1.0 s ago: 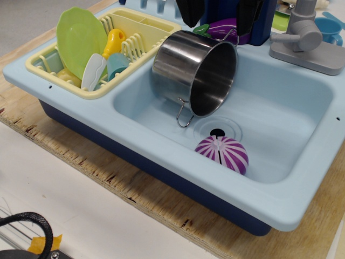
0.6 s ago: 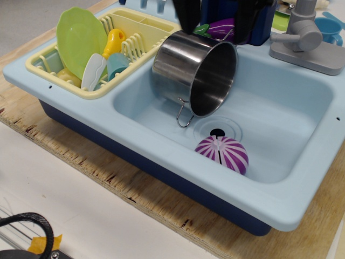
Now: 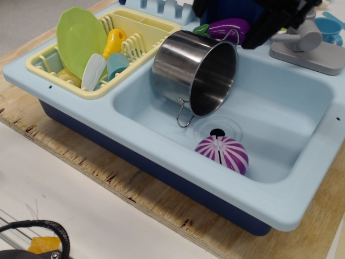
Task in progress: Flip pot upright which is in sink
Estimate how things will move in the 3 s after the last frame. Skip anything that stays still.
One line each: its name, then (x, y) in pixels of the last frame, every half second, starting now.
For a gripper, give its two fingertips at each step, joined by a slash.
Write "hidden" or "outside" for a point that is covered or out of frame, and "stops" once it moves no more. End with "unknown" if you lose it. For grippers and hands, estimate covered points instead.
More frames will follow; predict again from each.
stainless steel pot: (195, 73) (195, 73) (195, 73) (195, 73) (192, 73) (187, 72) (189, 71)
black robot gripper: (198, 16)/(245, 46) (190, 36)/(232, 68) (191, 46)/(227, 79) (191, 43)/(223, 76) (176, 39)/(203, 65) (176, 43)/(192, 56) (176, 43)/(190, 53)

